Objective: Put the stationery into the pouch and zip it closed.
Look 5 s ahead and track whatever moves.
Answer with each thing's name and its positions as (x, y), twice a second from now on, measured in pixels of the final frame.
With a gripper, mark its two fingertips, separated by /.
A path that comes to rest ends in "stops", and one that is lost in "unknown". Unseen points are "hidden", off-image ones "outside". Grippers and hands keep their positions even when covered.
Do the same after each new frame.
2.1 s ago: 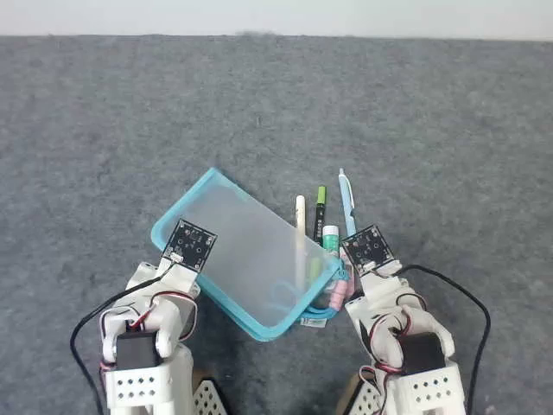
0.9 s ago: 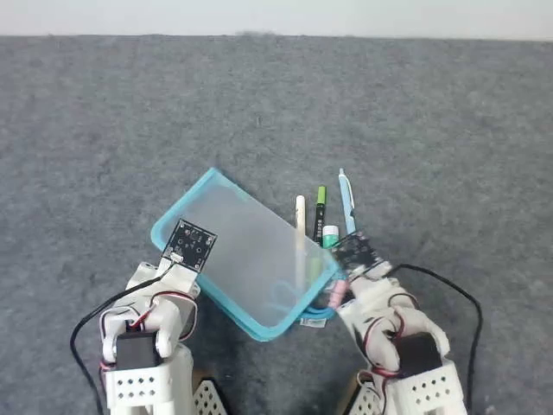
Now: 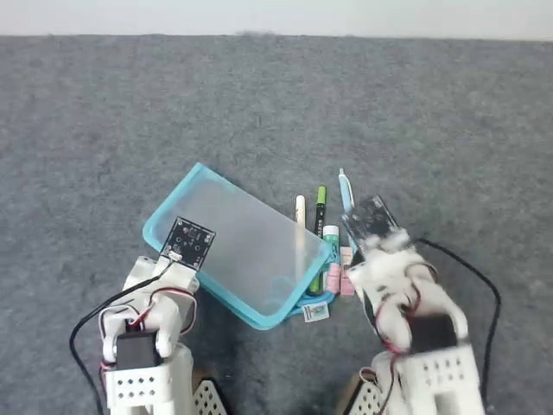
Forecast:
translucent blue zipper pouch: (239, 246) (239, 246) (242, 236) (245, 226) (245, 220) (245, 215) (245, 216) (245, 216) (243, 214) (224, 192) (204, 170)
left gripper: (181, 260)/(188, 264) (161, 241)/(170, 243) (157, 228)/(173, 229) (158, 228)/(179, 228) (160, 230)/(180, 230) (162, 232)/(182, 232) (168, 234)/(187, 235) (173, 235)/(190, 237) (175, 237)/(192, 239) (182, 214)/(206, 217) (190, 192)/(219, 196)
right gripper: (358, 252)/(365, 248) (312, 242)/(323, 234) (321, 239)/(336, 229) (334, 233)/(351, 226) (339, 230)/(355, 224) (341, 228)/(357, 224) (337, 233)/(350, 228) (335, 235)/(346, 231) (340, 229)/(347, 227) (315, 207)/(322, 203) (290, 184)/(297, 179)

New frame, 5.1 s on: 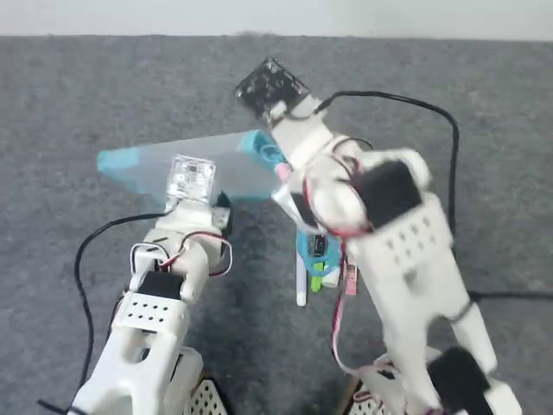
translucent blue zipper pouch: (200, 166) (219, 163) (237, 160) (250, 164) (236, 164) (235, 159) (241, 158) (245, 161) (249, 164) (251, 155) (254, 153)
left gripper: (192, 188)/(222, 192) (172, 186)/(203, 188) (153, 185)/(184, 183) (169, 187)/(206, 188) (180, 190)/(218, 194) (187, 197)/(231, 209) (197, 203)/(249, 224) (205, 199)/(263, 222) (213, 195)/(276, 220) (191, 187)/(254, 202) (169, 182)/(228, 192)
right gripper: (285, 180)/(292, 174) (295, 191)/(302, 186) (306, 203)/(312, 197) (272, 178)/(280, 172) (263, 210)/(270, 203) (280, 223)/(287, 217) (294, 230)/(301, 224) (290, 233)/(298, 227) (287, 236)/(295, 230) (296, 233)/(304, 226) (306, 228)/(317, 219)

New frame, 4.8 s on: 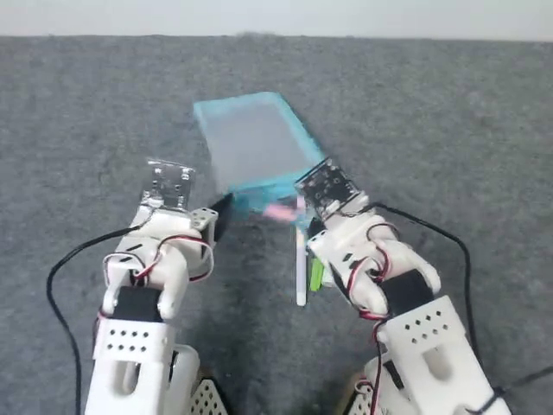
translucent blue zipper pouch: (257, 147) (248, 162) (248, 162) (248, 162) (248, 162) (248, 161) (246, 159) (257, 143) (266, 149) (264, 153) (262, 156)
left gripper: (173, 182)/(232, 194) (162, 182)/(221, 190) (75, 191)/(127, 178) (43, 198)/(88, 174) (49, 204)/(90, 181) (57, 205)/(94, 183) (57, 205)/(94, 183) (93, 190)/(137, 182) (171, 189)/(231, 202) (192, 195)/(262, 214) (180, 190)/(248, 204)
right gripper: (309, 225)/(317, 218) (302, 233)/(317, 220) (255, 241)/(276, 221) (239, 247)/(257, 227) (239, 251)/(255, 230) (239, 249)/(251, 232) (239, 243)/(246, 235) (251, 215)/(257, 209) (275, 220)/(283, 213) (268, 227)/(276, 220) (266, 232)/(274, 225)

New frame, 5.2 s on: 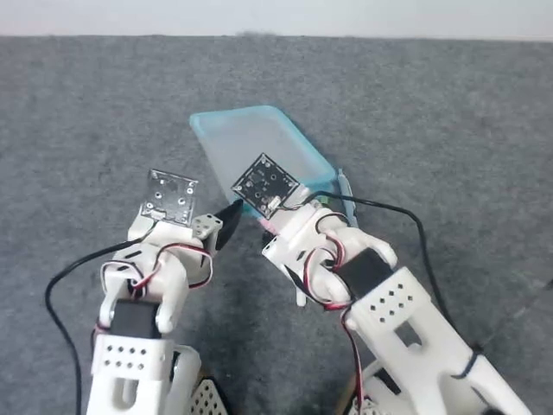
translucent blue zipper pouch: (261, 156) (261, 156) (262, 156) (258, 156) (250, 155) (248, 155) (243, 153) (225, 149) (210, 146) (203, 144) (206, 144)
left gripper: (175, 188)/(243, 200) (177, 190)/(240, 201) (178, 192)/(237, 202) (182, 194)/(226, 201) (189, 194)/(204, 196) (190, 194)/(198, 195) (187, 192)/(195, 193) (178, 185)/(187, 185) (171, 182)/(178, 182) (167, 182)/(174, 182) (167, 182)/(174, 182)
right gripper: (265, 233)/(273, 227) (266, 240)/(274, 233) (267, 247)/(274, 240) (282, 247)/(289, 239) (318, 235)/(325, 228) (303, 242)/(314, 230) (271, 247)/(293, 218) (239, 236)/(272, 184) (223, 235)/(249, 190) (229, 231)/(246, 206) (232, 229)/(247, 207)

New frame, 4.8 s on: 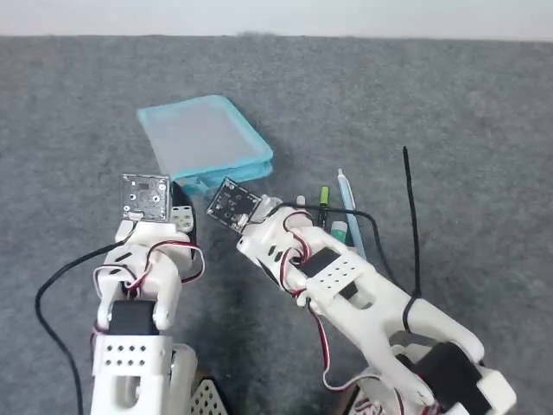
translucent blue zipper pouch: (206, 144) (206, 144) (198, 146) (194, 152) (198, 162) (200, 168) (200, 168) (200, 168) (200, 168) (204, 166) (221, 159)
white marker: (301, 251) (301, 251) (301, 251) (301, 251) (301, 251) (308, 252) (319, 255) stops
green and black marker: (319, 239) (319, 239) (319, 239) (319, 239) (319, 239) (321, 239) (329, 241) stops
green and white glue stick: (334, 255) (334, 255) (334, 255) (334, 255) (334, 255) (334, 255) hidden (346, 254) (346, 254) (346, 254) hidden
pink eraser: (349, 271) (349, 271) (349, 271) (349, 271) (349, 271) (349, 271) hidden (362, 271) (362, 271) (362, 271) hidden
left gripper: (167, 182)/(174, 182) (167, 182)/(174, 182) (156, 182)/(163, 182) (153, 183)/(162, 183) (151, 186)/(165, 186) (138, 190)/(165, 189) (86, 192)/(114, 185) (15, 198)/(39, 181) (0, 186)/(16, 168) (18, 182)/(40, 168) (97, 182)/(127, 183)
right gripper: (239, 226)/(252, 207) (222, 233)/(239, 207) (211, 223)/(234, 191) (215, 228)/(236, 200) (236, 243)/(253, 222) (268, 263)/(281, 248) (293, 260)/(302, 249) (243, 264)/(257, 246) (228, 264)/(239, 249) (233, 253)/(239, 247) (253, 226)/(261, 219)

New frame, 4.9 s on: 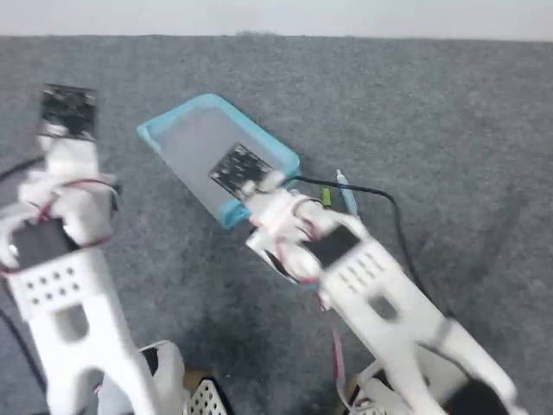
translucent blue zipper pouch: (219, 157) (226, 163) (232, 170) (230, 172) (235, 166) (249, 168) (264, 178) (265, 183) (246, 180) (239, 179) (239, 179)
left gripper: (88, 180)/(115, 180) (134, 190)/(175, 197) (180, 200)/(235, 215) (192, 200)/(251, 214) (176, 196)/(231, 205) (177, 200)/(219, 207) (192, 208)/(213, 213) (196, 214)/(204, 216) (181, 214)/(190, 215) (175, 214)/(184, 214) (175, 214)/(184, 214)
right gripper: (251, 227)/(258, 220) (261, 222)/(269, 215) (271, 217)/(280, 210) (273, 220)/(282, 212) (274, 229)/(283, 220) (271, 243)/(280, 234) (263, 261)/(271, 252) (264, 267)/(271, 258) (279, 255)/(287, 246) (286, 252)/(294, 244) (294, 252)/(302, 245)

